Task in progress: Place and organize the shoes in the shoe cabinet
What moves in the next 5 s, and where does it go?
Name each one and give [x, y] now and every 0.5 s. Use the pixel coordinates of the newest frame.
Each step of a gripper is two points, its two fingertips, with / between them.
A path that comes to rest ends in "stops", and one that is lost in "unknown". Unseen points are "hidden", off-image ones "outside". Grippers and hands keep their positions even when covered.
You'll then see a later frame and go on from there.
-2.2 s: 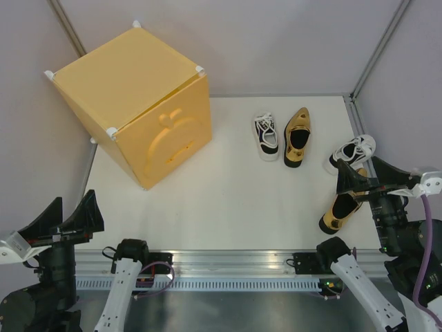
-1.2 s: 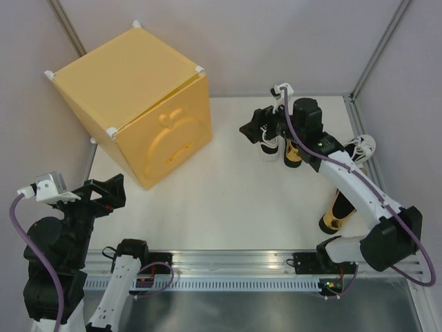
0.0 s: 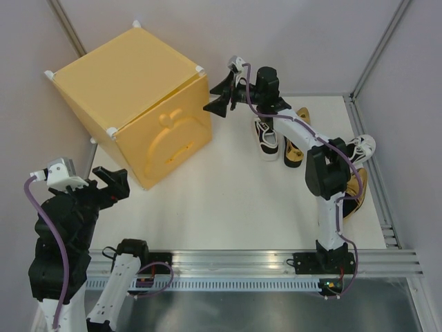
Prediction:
yellow cabinet door: [169, 136] [168, 135] [169, 136] [172, 139] [176, 143] [178, 159] [179, 178] [168, 194] [158, 202] [153, 206] [150, 207]
robot's left gripper: [96, 180]/[124, 170] [97, 180]/[124, 169] [96, 180]/[124, 170] [96, 180]/[123, 170] [96, 180]/[123, 170] [92, 181]/[119, 170] [93, 174]/[121, 163] [94, 171]/[121, 160] [96, 171]/[124, 160] [101, 174]/[128, 164] [104, 177]/[130, 167]
robot's right gripper: [204, 108]/[210, 93] [204, 112]/[206, 95] [206, 109]/[213, 93] [205, 107]/[207, 90] [211, 123]/[211, 108] [218, 150]/[217, 129] [234, 190]/[232, 164] [228, 219]/[223, 193] [210, 252]/[199, 224] [194, 274]/[180, 246] [186, 280]/[171, 252]

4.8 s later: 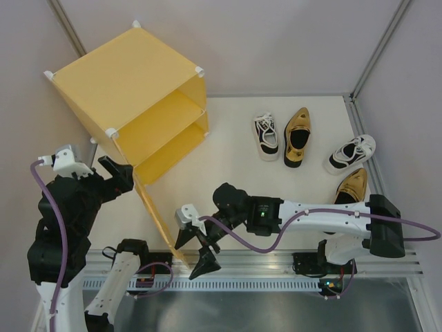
black and white sneaker: [266, 136] [266, 136] [266, 136] [266, 136] [266, 136] [266, 136] [266, 136] [266, 136] [264, 136] [243, 164] [225, 181]
robot's left gripper: [103, 176]/[130, 166] [104, 178]/[131, 168] [107, 181]/[133, 171] [112, 188]/[138, 179] [112, 188]/[135, 180] [112, 187]/[135, 179] stops
robot's right gripper: [189, 277]/[175, 250] [184, 284]/[169, 256] [180, 284]/[167, 255] [176, 282]/[165, 254] [176, 274]/[169, 244] [196, 209]/[210, 180] [253, 145]/[275, 137] [271, 136]/[284, 135] [273, 141]/[273, 141] [255, 168]/[255, 168] [231, 189]/[239, 185]

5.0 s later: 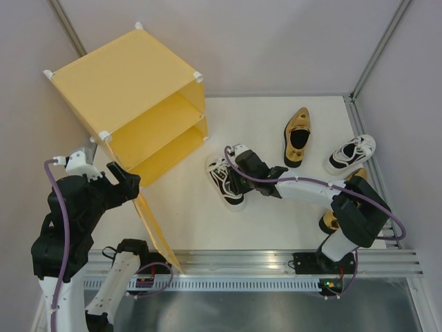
black and white sneaker: [225, 181] [225, 181] [225, 181] [225, 181] [224, 181] [220, 180] [216, 180] [218, 186] [220, 193] [221, 195] [220, 198]
robot's right gripper: [231, 189]/[239, 185] [226, 190]/[244, 180] [228, 204]/[247, 193] [222, 204]/[241, 193] [225, 204]/[242, 196] [227, 205]/[243, 195] [217, 192]/[232, 180] [228, 213]/[241, 201] [226, 213]/[242, 201] [234, 202]/[247, 194] [237, 198]/[237, 198]

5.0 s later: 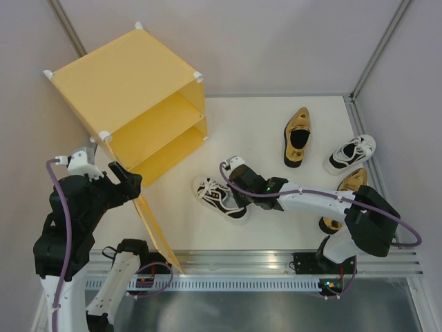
black and white sneaker: [220, 199] [189, 160] [166, 136] [152, 133] [151, 133] [151, 133] [151, 133] [151, 133] [146, 132] [135, 131] [131, 132]
robot's right gripper: [236, 197]/[236, 197] [209, 159]/[209, 159] [184, 136]/[184, 136] [168, 132]/[169, 132] [152, 125]/[165, 124] [160, 142]/[177, 132] [166, 152]/[182, 136] [164, 156]/[179, 139] [159, 153]/[170, 140] [149, 152]/[160, 139] [141, 156]/[154, 144]

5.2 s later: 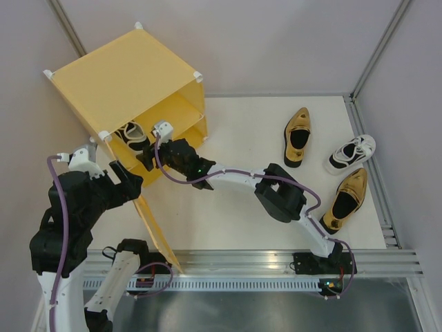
black and white sneaker: [351, 154] [351, 154] [351, 154] [351, 154] [351, 154] [351, 154] [351, 154] [351, 154] [350, 151] [326, 134] [264, 156]
robot's right gripper: [139, 155]/[153, 144] [137, 150]/[152, 140] [137, 150]/[152, 140] [140, 155]/[158, 141] [162, 157]/[183, 143] [245, 138]/[270, 137] [321, 133]/[342, 147] [332, 143]/[345, 155] [338, 151]/[338, 151] [319, 128]/[319, 128] [244, 166]/[244, 166]

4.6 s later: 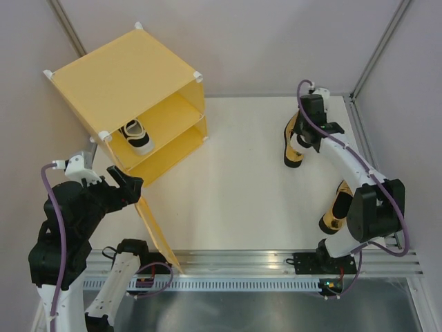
black and white sneaker: [309, 127] [252, 163] [234, 175] [235, 174] [235, 174] [235, 174] [235, 174] [228, 169] [199, 141] [173, 125] [160, 119]
robot's right gripper: [301, 126]/[301, 126] [236, 180]/[236, 180] [218, 199]/[232, 183] [233, 190]/[253, 177] [244, 203]/[264, 193] [237, 199]/[258, 190] [237, 196]/[253, 189] [235, 194]/[251, 185] [212, 169]/[228, 158] [183, 151]/[199, 140] [166, 141]/[183, 131]

